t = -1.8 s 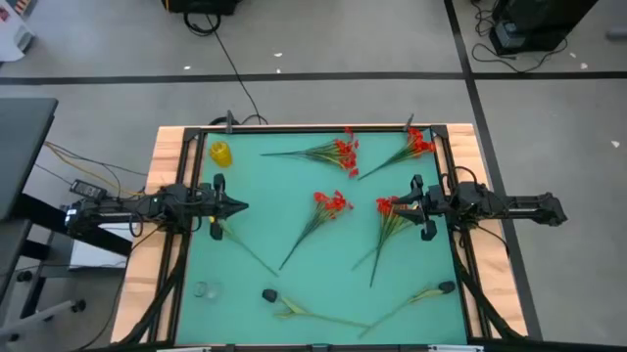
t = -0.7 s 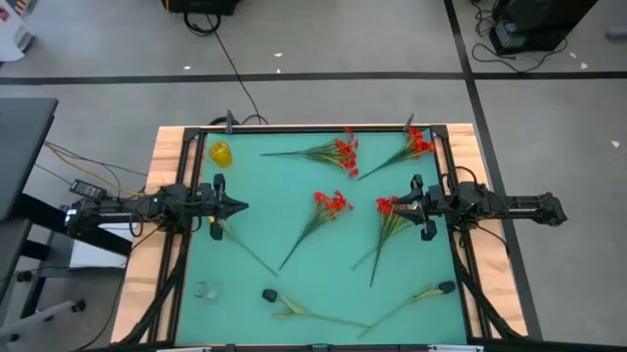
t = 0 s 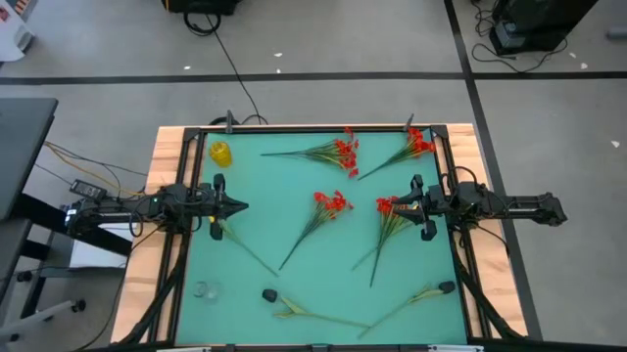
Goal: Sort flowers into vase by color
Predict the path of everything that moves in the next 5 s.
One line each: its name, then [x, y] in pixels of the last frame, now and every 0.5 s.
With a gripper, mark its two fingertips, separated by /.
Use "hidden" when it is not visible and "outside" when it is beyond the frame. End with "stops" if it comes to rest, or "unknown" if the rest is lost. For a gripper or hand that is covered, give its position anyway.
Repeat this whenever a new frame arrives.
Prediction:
red flower bunch: [389, 231] [389, 231] [389, 231] [389, 231] [389, 231] [389, 231] [389, 231] [389, 231] [389, 231] [371, 217] [354, 203]
robot's left gripper: [248, 207]/[248, 208] [248, 207]/[248, 208] [248, 207]/[248, 208] [248, 204]/[248, 205] [247, 194]/[247, 194] [247, 194]/[247, 194] [247, 194]/[247, 194] [248, 201]/[248, 202] stops
robot's right gripper: [393, 211]/[391, 202] [393, 211]/[391, 202] [393, 208]/[392, 199] [407, 163]/[405, 163] [393, 174]/[391, 177] [377, 191]/[378, 195] [375, 215]/[382, 218] [379, 251]/[395, 255] [373, 246]/[387, 251] [382, 245]/[385, 246] [371, 241]/[372, 241]

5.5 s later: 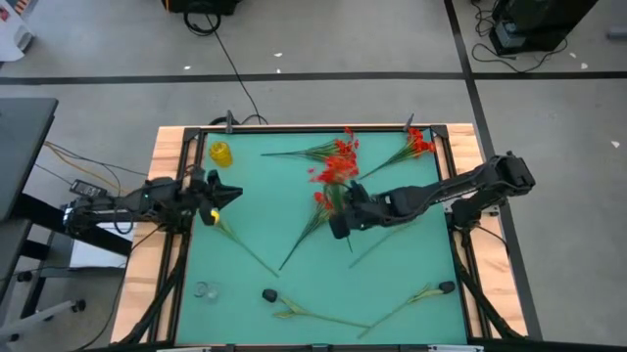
red flower bunch: [336, 190] [309, 159] [306, 150] [304, 152] [292, 141] [268, 126] [244, 113] [225, 109] [216, 109] [213, 108] [210, 109]
robot's left gripper: [243, 190]/[243, 193] [256, 176]/[258, 186] [287, 163]/[291, 175] [307, 159]/[309, 169] [298, 154]/[299, 154] [273, 138]/[273, 139] [250, 125]/[250, 125] [231, 122]/[232, 123] [221, 119]/[222, 119] stops
robot's right gripper: [337, 213]/[338, 212] [302, 172]/[303, 171] [301, 173]/[301, 172] [302, 175]/[302, 174] [311, 170]/[313, 164] [353, 155]/[354, 152] [384, 157]/[384, 156] [381, 158]/[381, 156] [373, 160]/[373, 158] stops

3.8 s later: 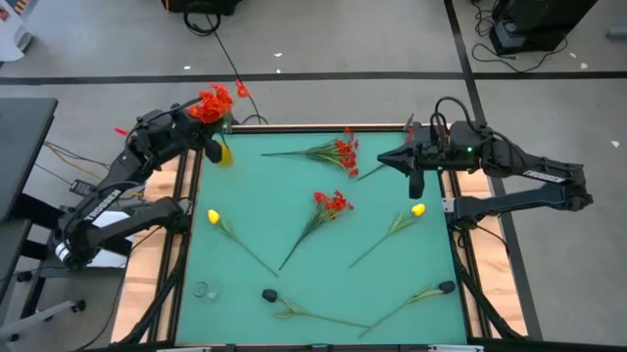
red flower bunch: [217, 110] [214, 109] [212, 108] [208, 110] [201, 108] [199, 107] [200, 110] [202, 112] [209, 117] [215, 114] [216, 112]
robot's left gripper: [222, 120]/[223, 120] [219, 117]/[220, 118] [220, 118]/[220, 119] [218, 118]/[219, 118] [205, 114]/[205, 114] [203, 115]/[204, 115] [204, 113]/[205, 113] [206, 122]/[208, 123] [200, 123]/[213, 127] [184, 133]/[200, 139] [188, 172]/[202, 179]

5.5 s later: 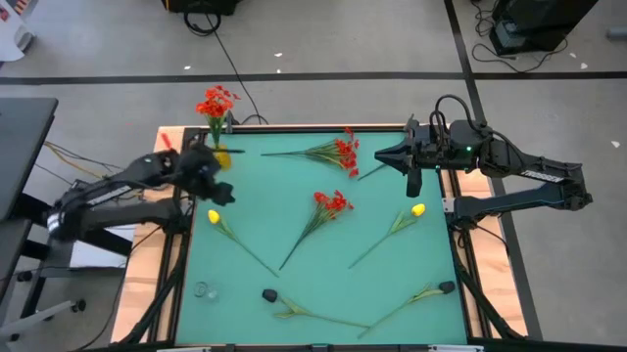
robot's left gripper: [227, 199]/[237, 202] [277, 210]/[286, 214] [303, 217]/[312, 223] [308, 211]/[317, 218] [307, 209]/[316, 215] [304, 207]/[311, 215] [296, 210]/[302, 220] [296, 198]/[303, 208] [292, 193]/[298, 204] [292, 188]/[299, 199] [290, 180]/[298, 189]
robot's right gripper: [374, 157]/[374, 155] [374, 157]/[374, 155] [374, 157]/[374, 155] [374, 157]/[374, 154] [373, 150]/[373, 148] [372, 84]/[373, 84] [381, 66]/[381, 67] [386, 139]/[386, 139] [384, 158]/[390, 161] [387, 156]/[396, 164] [390, 160]/[394, 163]

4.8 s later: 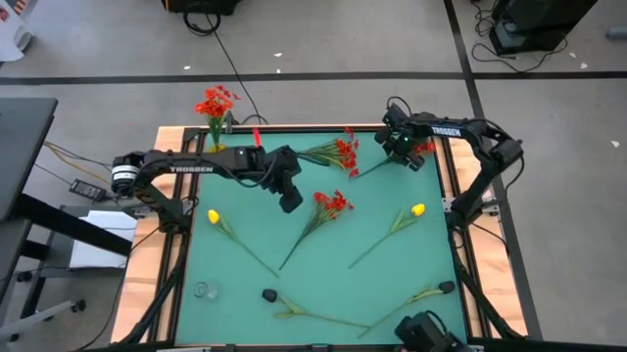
red flower bunch: [404, 152] [395, 146] [363, 124] [342, 114] [340, 120] [326, 112] [287, 98] [255, 100] [243, 107] [234, 114] [208, 109]
robot's left gripper: [291, 184]/[298, 194] [289, 176]/[298, 185] [309, 168]/[317, 176] [334, 147]/[338, 157] [338, 153]/[338, 154] [321, 138]/[321, 139] [289, 126]/[289, 126] [262, 129]/[262, 130] [251, 134]/[252, 135] [241, 141]/[242, 142] [213, 130]/[214, 130]
robot's right gripper: [387, 157]/[395, 163] [386, 153]/[387, 153] [348, 132]/[348, 132] [336, 139]/[336, 138] [333, 146]/[333, 145] [349, 147]/[349, 139] [385, 162]/[383, 153] [393, 169]/[391, 160] stops

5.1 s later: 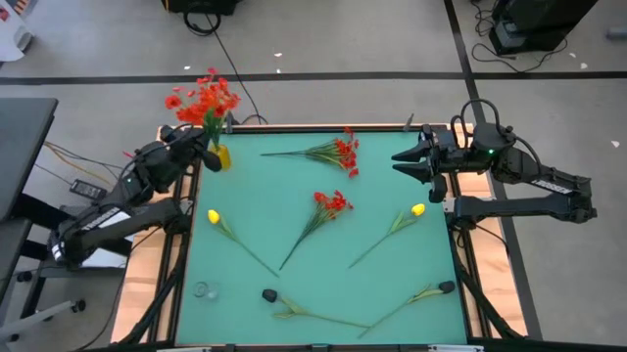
red flower bunch: [203, 108] [192, 103] [191, 112] [188, 120] [188, 126] [188, 129] stops
robot's left gripper: [212, 128]/[213, 128] [203, 122]/[204, 122] [203, 129]/[204, 129] [205, 136]/[208, 136] [200, 141]/[211, 142] [189, 139]/[202, 141] [191, 130]/[203, 135] [202, 125]/[214, 132] [226, 112]/[236, 121] [273, 139]/[281, 149] [269, 151]/[278, 160]
robot's right gripper: [393, 168]/[391, 159] [393, 168]/[391, 159] [393, 168]/[391, 159] [393, 168]/[391, 159] [393, 168]/[391, 159] [393, 168]/[391, 159] [393, 168]/[391, 159] [393, 168]/[391, 159] [393, 168]/[391, 159] [392, 164]/[390, 156] [357, 182]/[358, 180]

